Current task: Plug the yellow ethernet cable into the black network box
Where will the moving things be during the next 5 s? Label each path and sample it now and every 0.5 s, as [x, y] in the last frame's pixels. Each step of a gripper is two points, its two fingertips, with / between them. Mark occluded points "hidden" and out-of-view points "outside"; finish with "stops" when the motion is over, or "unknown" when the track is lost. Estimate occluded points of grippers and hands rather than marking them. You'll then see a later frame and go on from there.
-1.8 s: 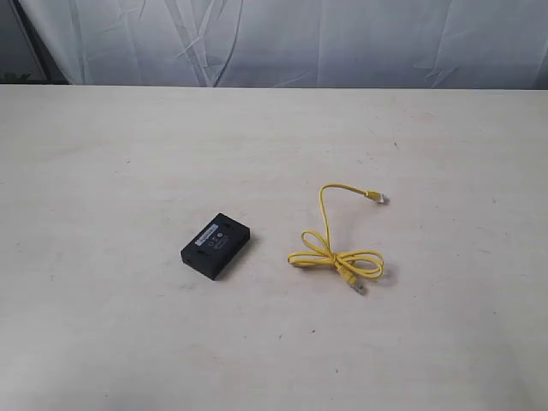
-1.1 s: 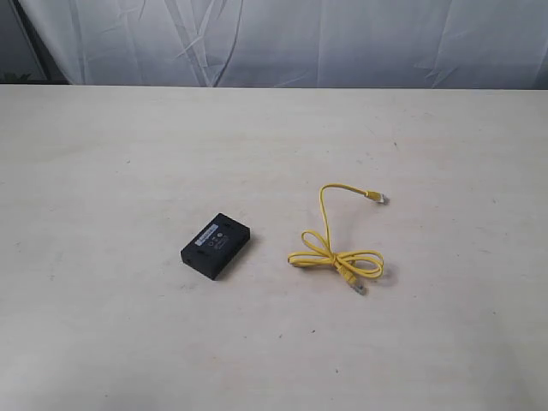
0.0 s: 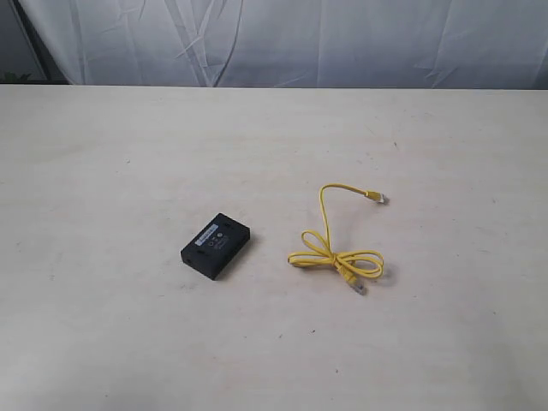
black network box: [216, 246] [216, 246] [216, 246] [216, 246] [216, 246] [216, 246] [216, 246] [216, 246] [216, 246] [216, 246] [230, 235]
robot's right gripper: outside outside outside outside outside outside outside [485, 106]/[485, 106] [274, 178]/[274, 178] [176, 249]/[177, 249] [180, 270]/[180, 270]

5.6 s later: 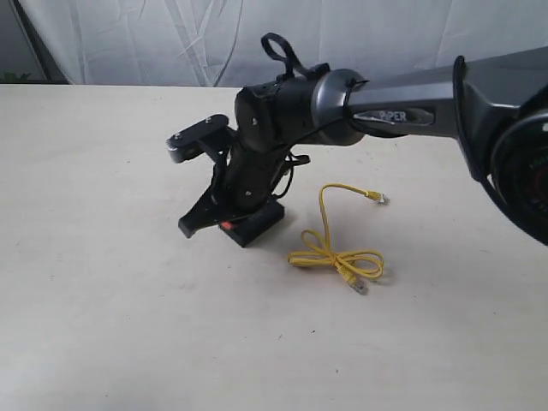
black network box: [252, 218] [279, 204] [293, 199] [309, 199] [316, 199] stops
yellow ethernet cable: [337, 245] [337, 245] [337, 245] [341, 249] [344, 254] [344, 255] [310, 286] [290, 305] [287, 307] [285, 306] [268, 292]
robot's right gripper: [225, 226]/[225, 226] [266, 171]/[266, 171] [282, 182]/[282, 182] [330, 192]/[330, 192] [347, 167]/[347, 167] [393, 181]/[393, 181] [344, 217]/[345, 217] [304, 217]/[304, 217] [310, 220]/[310, 220] [282, 282]/[282, 282] [226, 243]/[226, 243]

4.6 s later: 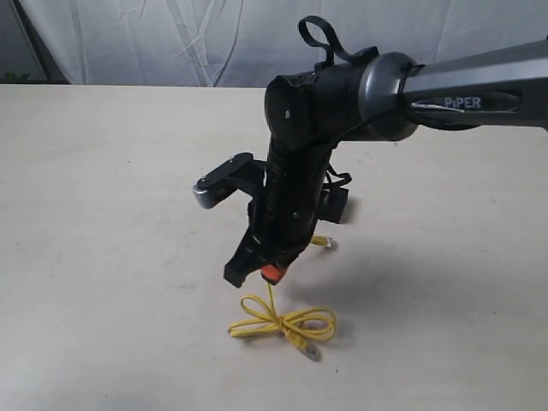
black network box: [317, 199] [317, 199] [317, 199] [317, 199] [317, 199] [337, 209] [351, 216] [356, 221] [362, 226] stops
yellow ethernet cable: [284, 306] [264, 289] stops
robot's right gripper: [271, 281]/[271, 281] [227, 246]/[228, 246] [285, 199]/[285, 199] [322, 172]/[322, 172] [287, 164]/[287, 164] [299, 182]/[300, 182] [343, 200]/[343, 200] [390, 176]/[390, 176] [404, 204]/[404, 204] [400, 201]/[401, 201] [400, 201]/[401, 201]

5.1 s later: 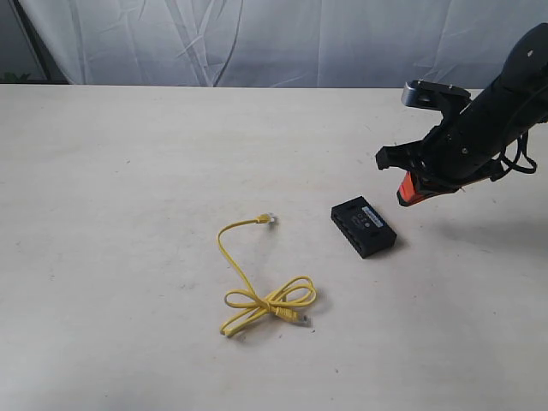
robot's left gripper: outside outside outside outside outside [84, 119]/[84, 119] [214, 157]/[215, 157] [234, 230]/[234, 231] [230, 250]/[231, 250] [234, 248]/[234, 248] [261, 215]/[261, 215]
robot's right gripper: [400, 201]/[401, 201] [400, 200]/[401, 200] [400, 200]/[401, 200] [400, 200]/[400, 200] [400, 200]/[400, 200] [393, 194]/[393, 194] [408, 183]/[408, 183] [420, 178]/[420, 178] stops

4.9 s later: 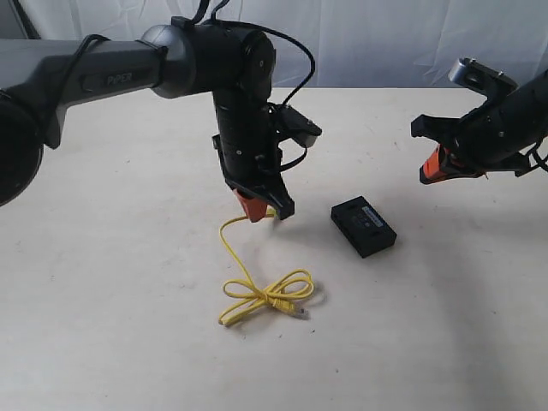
yellow ethernet cable: [264, 280] [264, 280] [264, 280] [264, 280] [264, 280] [254, 257] [249, 238] [205, 259] [191, 306] [190, 319] [191, 323]
robot's left gripper: [256, 221]/[257, 222] [271, 202]/[272, 202] [264, 207]/[265, 209] [262, 205]/[270, 225] [257, 210]/[264, 230] [257, 212]/[260, 219] [272, 157]/[275, 164] [210, 183]/[213, 191] [226, 224]/[228, 232] [235, 242]/[237, 249] [242, 246]/[245, 252]
robot's right gripper: [421, 177]/[421, 177] [424, 178]/[424, 178] [427, 184]/[427, 184] [428, 183]/[428, 183] [428, 183]/[428, 183] [428, 183]/[428, 183] [421, 193]/[421, 193] [399, 183]/[399, 183] [396, 190]/[396, 190] [405, 201]/[405, 201] [387, 215]/[387, 215]

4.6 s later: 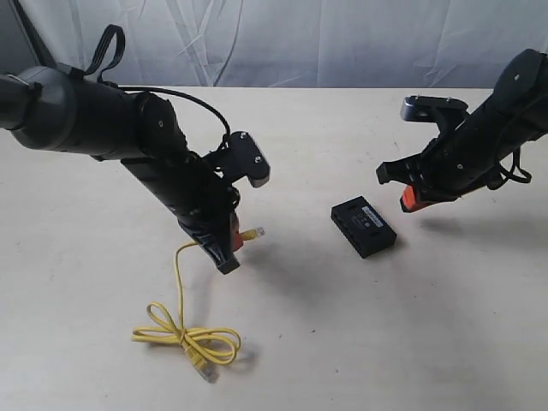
black network box: [363, 227] [354, 226] [346, 226] [341, 226] [337, 227] [331, 231] stops
yellow ethernet cable: [190, 320] [191, 324] [192, 326] [192, 326] [192, 326] [197, 322] [206, 317] [221, 312] [225, 308] [225, 310] [227, 313]
robot's left gripper: [236, 242]/[239, 248] [242, 249]/[245, 255] [244, 249]/[247, 255] [244, 248]/[247, 254] [244, 248]/[247, 254] [244, 248]/[247, 254] [258, 243]/[260, 250] [279, 246]/[281, 253] [279, 245]/[281, 251] [280, 248]/[282, 254] [283, 250]/[285, 257]
robot's right gripper: [404, 206]/[404, 206] [379, 218]/[379, 218] [359, 226]/[359, 226] [370, 206]/[370, 206] [348, 209]/[348, 209] [339, 219]/[339, 219] stops

